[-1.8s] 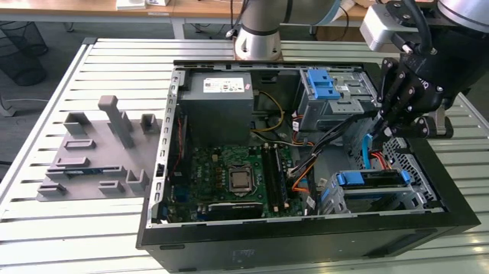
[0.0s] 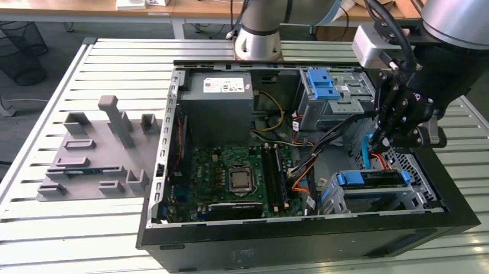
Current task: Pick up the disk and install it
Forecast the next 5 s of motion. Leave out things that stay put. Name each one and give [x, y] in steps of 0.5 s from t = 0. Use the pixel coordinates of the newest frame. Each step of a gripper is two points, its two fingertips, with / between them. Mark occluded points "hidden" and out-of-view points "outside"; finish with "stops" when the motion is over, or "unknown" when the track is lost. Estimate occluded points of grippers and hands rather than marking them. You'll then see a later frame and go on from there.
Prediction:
black robot gripper: [369, 144]/[374, 149] [368, 147]/[373, 152] [368, 150]/[373, 156] [368, 153]/[373, 159] [369, 155]/[373, 160] [368, 158]/[373, 163] [369, 161]/[373, 166] [369, 163]/[373, 168] [368, 165]/[373, 170] stops

